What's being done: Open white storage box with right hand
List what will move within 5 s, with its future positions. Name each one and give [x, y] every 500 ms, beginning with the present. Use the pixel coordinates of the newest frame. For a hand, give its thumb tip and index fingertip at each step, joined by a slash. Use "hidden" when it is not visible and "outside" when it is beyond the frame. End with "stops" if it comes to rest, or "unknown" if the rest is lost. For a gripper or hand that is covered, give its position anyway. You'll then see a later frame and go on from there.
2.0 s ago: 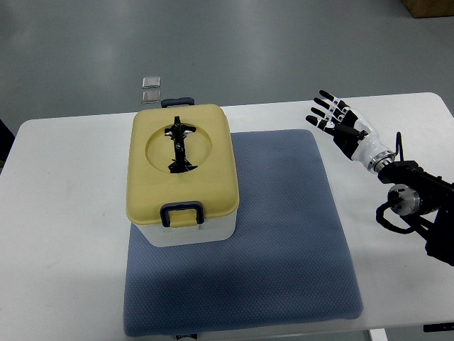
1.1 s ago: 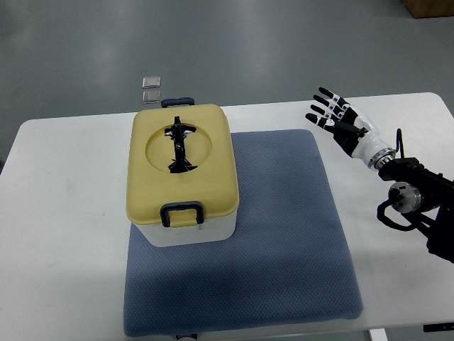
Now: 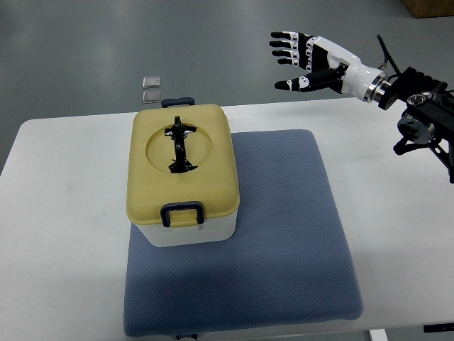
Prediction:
white and black robot hand: [275, 85]/[271, 34] [246, 73]/[205, 16] [223, 104]/[157, 66] [199, 129]/[130, 112] [196, 143]/[133, 138] [190, 146]/[136, 144] [193, 153]/[145, 155] [190, 151]/[151, 156] [185, 152]/[152, 163] [184, 152]/[156, 164] [184, 151]/[166, 160]

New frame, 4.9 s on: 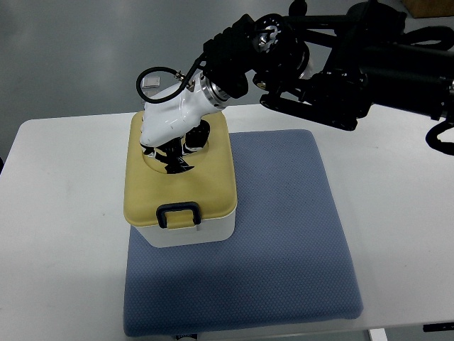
yellow box lid with black handle: [180, 166] [181, 163] [174, 156] [168, 151] [151, 136] [144, 97] [201, 66] [262, 63] [300, 93] [301, 132] [302, 172]
white and black robot hand: [184, 151]/[166, 161] [184, 148]/[167, 157] [179, 136]/[162, 146] [177, 126]/[158, 133] [172, 100]/[151, 105] [169, 62]/[147, 64] [225, 38]/[207, 35] [287, 40]/[272, 35] [325, 72]/[309, 69] [323, 114]/[308, 114] [321, 155]/[306, 158]

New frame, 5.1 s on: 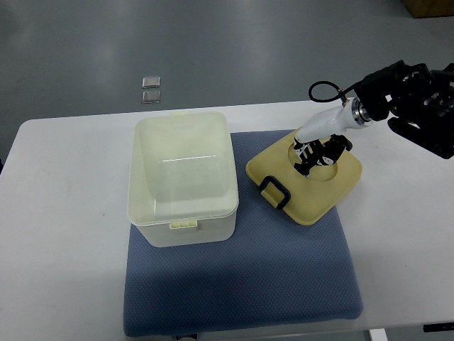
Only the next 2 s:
white and black robot hand: [319, 162]/[305, 162] [315, 167]/[293, 166] [327, 146]/[278, 124] [318, 120]/[300, 95] [310, 95]/[322, 66]

